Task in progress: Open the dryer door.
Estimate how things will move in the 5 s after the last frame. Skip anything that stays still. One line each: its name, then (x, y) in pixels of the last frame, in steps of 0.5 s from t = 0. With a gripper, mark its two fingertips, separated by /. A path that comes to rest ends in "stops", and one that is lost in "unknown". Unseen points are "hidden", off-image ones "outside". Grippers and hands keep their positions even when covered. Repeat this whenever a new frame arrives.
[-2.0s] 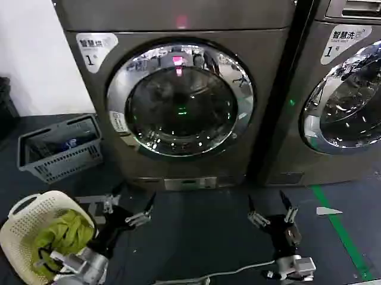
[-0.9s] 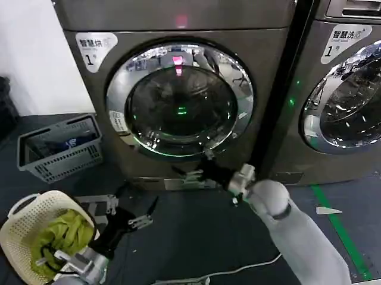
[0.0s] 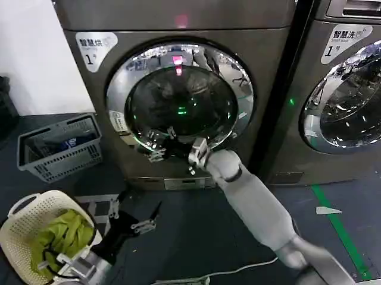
round chrome-rimmed dryer door: (180, 100) (180, 100) (180, 100) (179, 103) (178, 108) (178, 115) (178, 120) (179, 124) (179, 127) (184, 133) (206, 151)
left gripper: (130, 186)/(161, 201) (131, 189)/(163, 202) (132, 190)/(163, 204) (132, 191)/(162, 205) (118, 185)/(146, 201) (92, 173)/(119, 188) (82, 159)/(110, 176) (87, 144)/(114, 165) (95, 130)/(120, 155) (122, 130)/(139, 159) (155, 141)/(168, 170)
right gripper: (137, 150)/(160, 123) (126, 145)/(148, 118) (118, 142)/(138, 115) (111, 150)/(128, 119) (113, 166)/(124, 130) (124, 181)/(129, 143) (138, 194)/(138, 155) (150, 207)/(148, 167) (165, 220)/(159, 178) (192, 222)/(185, 179) (231, 212)/(229, 174)

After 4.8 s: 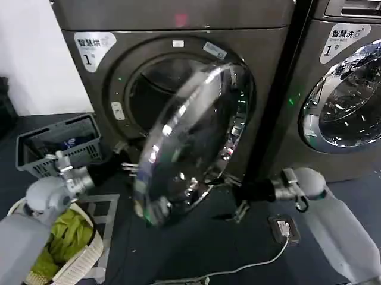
round chrome-rimmed dryer door: (191, 142) (229, 163) (260, 161) (291, 158) (318, 152) (324, 134) (322, 130) stops
left gripper: (145, 138)/(157, 167) (171, 147)/(185, 173) (207, 148)/(221, 176) (242, 148)/(256, 178) (277, 149)/(291, 179) (302, 147)/(321, 176) (312, 144)/(331, 171) (312, 144)/(331, 171) (304, 149)/(322, 179) (268, 162)/(279, 197) (200, 174)/(203, 210)
right gripper: (212, 218)/(208, 174) (260, 202)/(260, 175) outside outside outside outside outside outside outside outside outside

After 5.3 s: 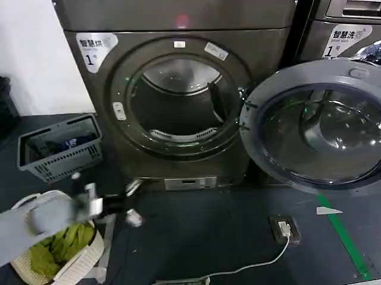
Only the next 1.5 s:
left gripper: (158, 180)/(157, 219) (106, 199)/(104, 232) (75, 207)/(68, 238) (65, 210)/(54, 239)

